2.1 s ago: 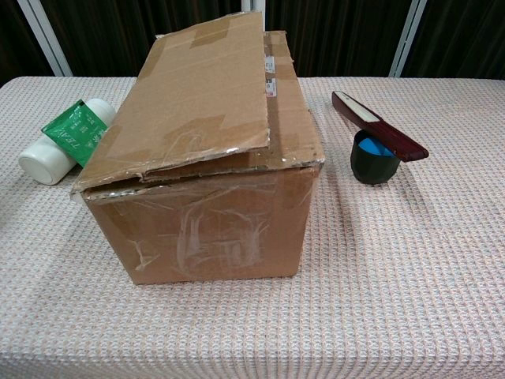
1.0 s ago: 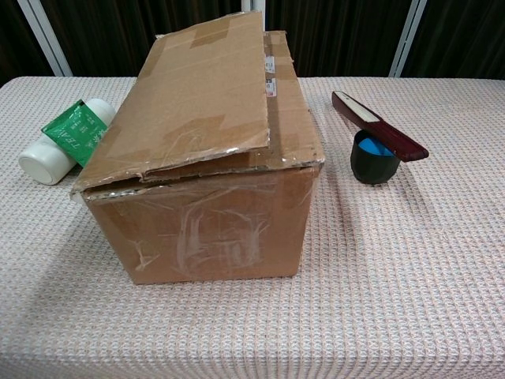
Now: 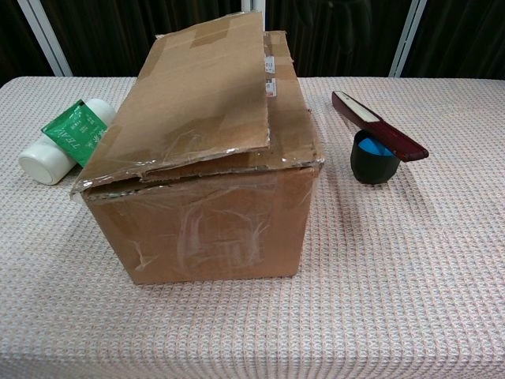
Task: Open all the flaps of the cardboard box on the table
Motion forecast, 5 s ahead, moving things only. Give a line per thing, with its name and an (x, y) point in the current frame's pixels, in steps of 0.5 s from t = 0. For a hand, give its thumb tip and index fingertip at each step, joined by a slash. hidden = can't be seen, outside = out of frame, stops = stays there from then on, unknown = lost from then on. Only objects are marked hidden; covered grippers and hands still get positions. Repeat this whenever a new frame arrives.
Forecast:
cardboard box: (207, 154) (207, 154) (205, 153) (199, 148) (188, 141) (177, 143) (188, 156) (188, 156) (188, 156) (188, 156) (194, 154)
left robot hand: (347, 0)/(365, 41) (327, 62)/(339, 77) (287, 74)/(309, 74) (255, 55)/(286, 53) outside outside outside outside outside outside outside
right robot hand: outside outside outside outside outside outside outside outside outside (155, 73)/(139, 118) (165, 48)/(157, 102)

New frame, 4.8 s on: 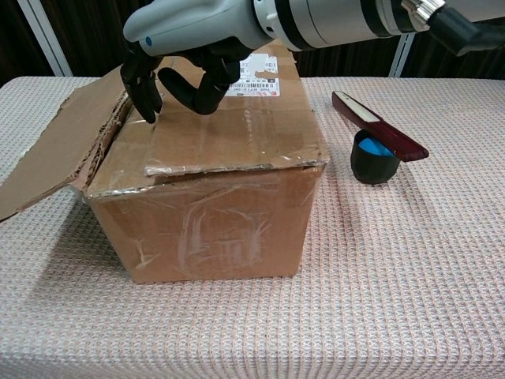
cardboard box: (190, 156) (199, 151) (196, 153) (205, 148) (213, 155) (211, 155) (211, 156) (211, 156) (212, 156) (210, 147) (205, 137)
green packet: hidden (80, 134) hidden hidden hidden hidden hidden hidden (87, 149) (87, 149) hidden
right robot hand: (162, 73)/(151, 121) (169, 12)/(166, 74) outside outside outside outside (276, 24)/(245, 51) (264, 50)/(239, 77) (274, 25)/(247, 63) (278, 0)/(247, 21) outside

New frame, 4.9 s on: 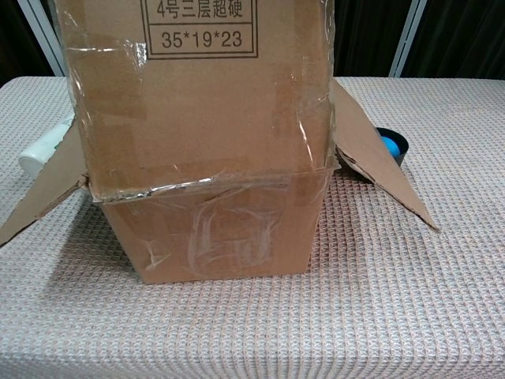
cardboard box: (205, 138) (204, 130) (213, 179) (216, 192) (216, 193) (216, 191) (214, 183) (215, 175) (214, 178) stops
left robot hand: outside outside outside outside (210, 34)/(237, 1) (207, 99)/(245, 9) (208, 69)/(228, 1) outside outside outside outside

